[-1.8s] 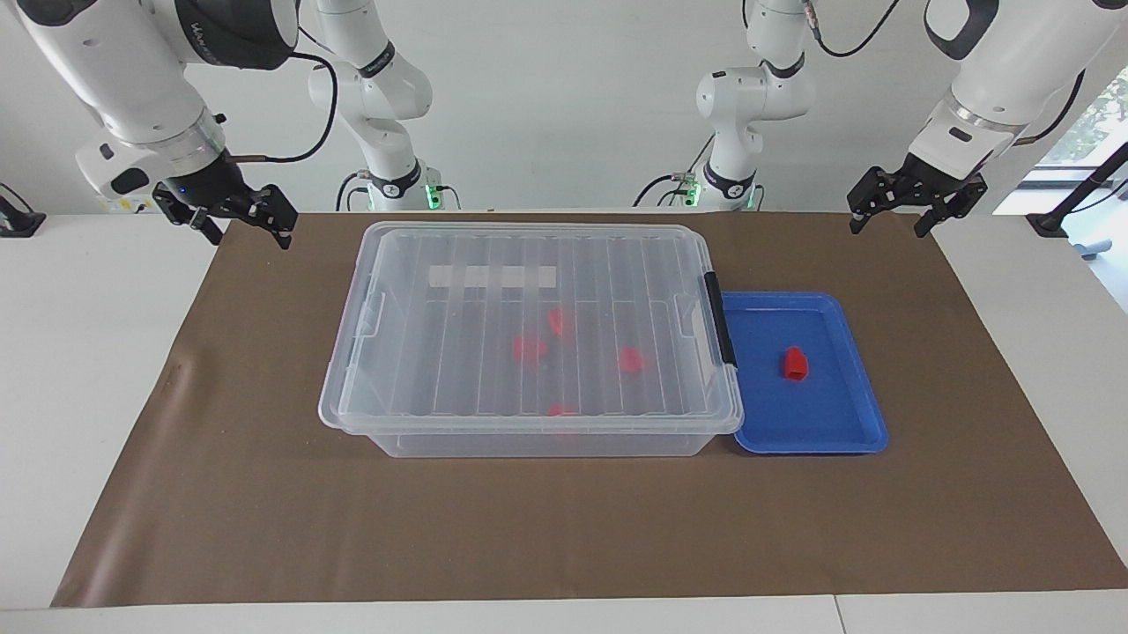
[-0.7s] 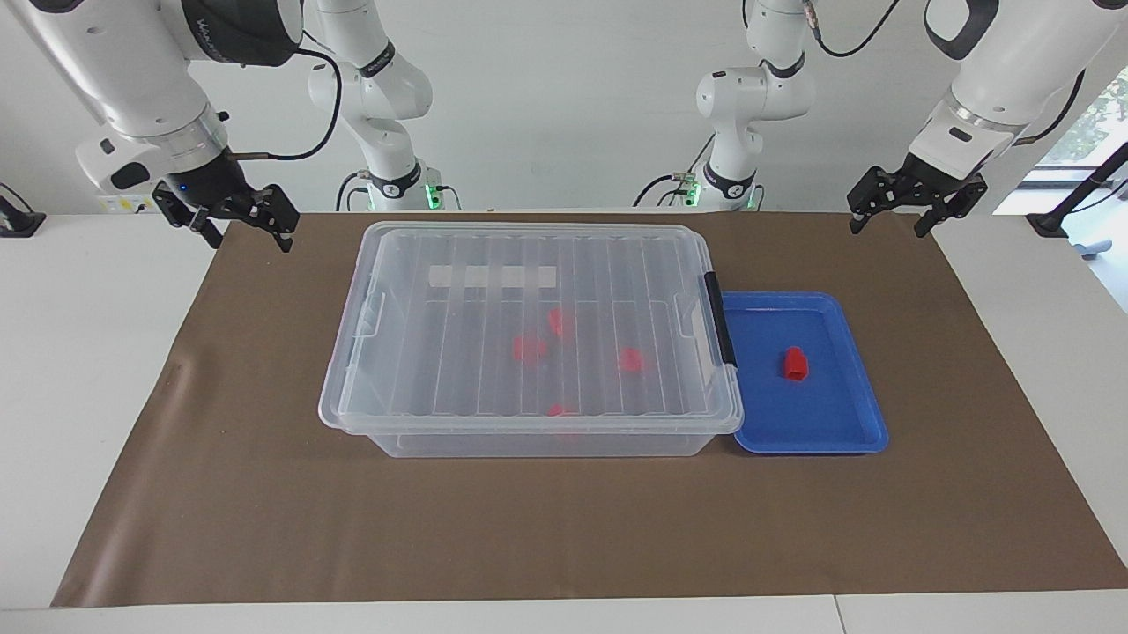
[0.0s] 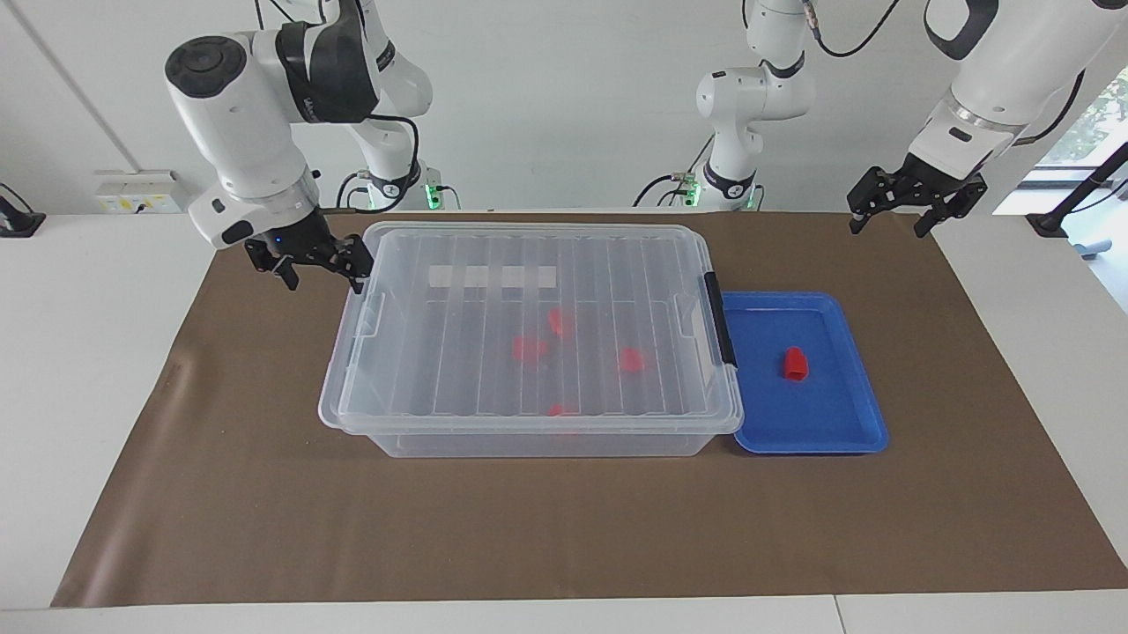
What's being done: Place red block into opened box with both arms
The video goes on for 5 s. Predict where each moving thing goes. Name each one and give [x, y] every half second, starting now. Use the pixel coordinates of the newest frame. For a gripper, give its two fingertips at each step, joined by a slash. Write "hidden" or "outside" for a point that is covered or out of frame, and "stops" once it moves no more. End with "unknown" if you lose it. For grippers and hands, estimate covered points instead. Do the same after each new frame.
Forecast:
clear plastic box lid: [532, 319] [532, 319] [532, 319] [512, 319] [463, 318] [425, 316] [390, 314] [371, 313] stops
red block: [795, 363] [795, 363] [795, 363] [795, 363] [795, 363] [795, 363] [796, 364] [797, 362] [797, 336] [755, 284] [666, 289]
robot's left gripper: [861, 227]/[921, 230] [862, 227]/[922, 230] [859, 233]/[919, 236] [833, 279]/[888, 281] [798, 320]/[849, 323] [778, 356]/[826, 360] [775, 362]/[822, 367] [788, 367]/[805, 369] [796, 338]/[814, 341] [750, 276]/[771, 278] [647, 290]/[666, 291]
robot's right gripper: [296, 284]/[356, 288] [317, 313]/[373, 316] [316, 317]/[370, 320] [287, 318]/[341, 320] [228, 319]/[285, 318] [191, 320]/[250, 316] [159, 316]/[219, 310] [140, 311]/[200, 304] [138, 311]/[199, 304] [161, 292]/[225, 285] [243, 262]/[306, 262]

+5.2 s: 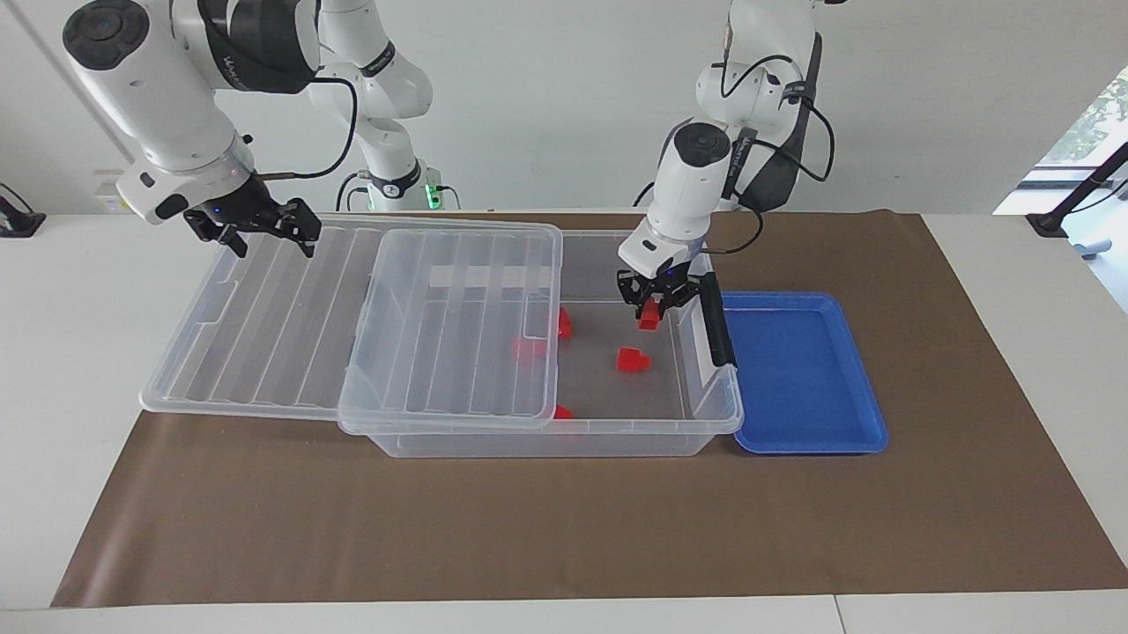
clear plastic box lid: [368, 313] [368, 313] [368, 313] [368, 313] [368, 313] [368, 313] [370, 313] [386, 313] [413, 315] [442, 316] [475, 318]
red block: [650, 313] [648, 331] [635, 331] stops
robot's left gripper: [641, 315]/[659, 316] [638, 334]/[655, 335] [622, 332]/[647, 334] [619, 303]/[667, 308] [692, 261]/[745, 260] [790, 268]/[846, 269] [824, 250]/[882, 251] [835, 233]/[893, 235] [849, 231]/[906, 233] stops
robot's right gripper: [246, 252]/[309, 252] [247, 251]/[309, 251] [242, 251]/[304, 252] [224, 260]/[251, 261] [146, 277]/[147, 277] [159, 300]/[159, 300] [183, 308]/[183, 308] [198, 312]/[198, 312] [224, 318]/[224, 318] [248, 321]/[249, 321] [280, 323]/[280, 324]

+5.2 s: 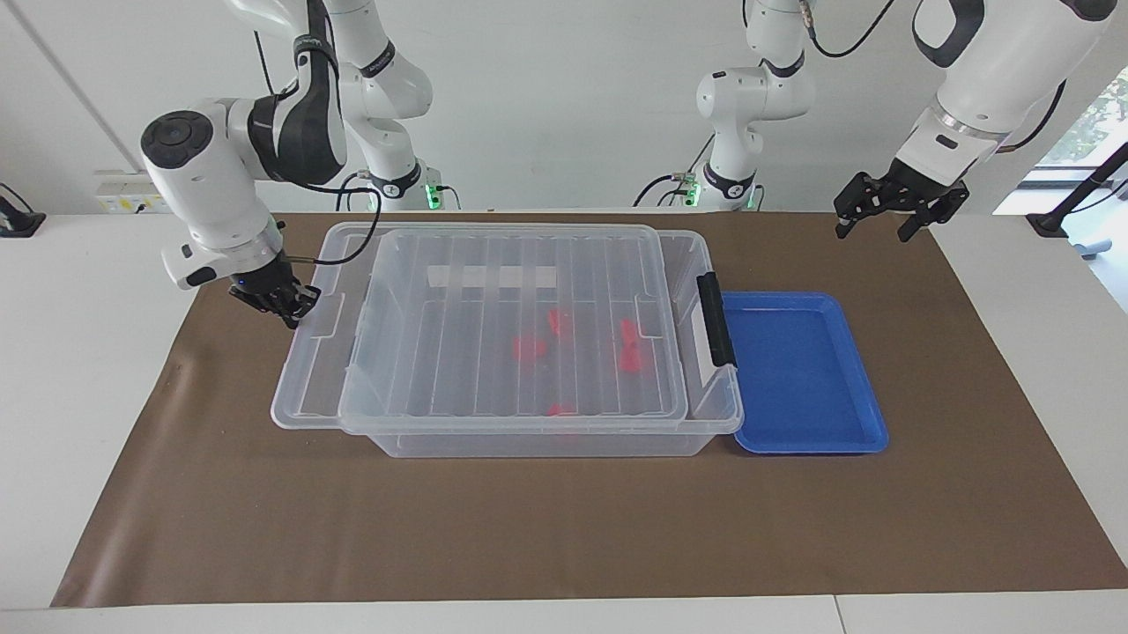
clear plastic box lid: [487, 319] [509, 319] [524, 319] [530, 319] stops
robot's right gripper: [294, 324]/[294, 324] [324, 324]/[324, 324] [331, 323]/[331, 323] [337, 323]/[337, 323] [337, 323]/[338, 323] [341, 323]/[341, 323] [323, 288]/[331, 290] [244, 232]/[302, 237] [218, 228]/[284, 230] [226, 227]/[292, 227] [228, 226]/[295, 225]

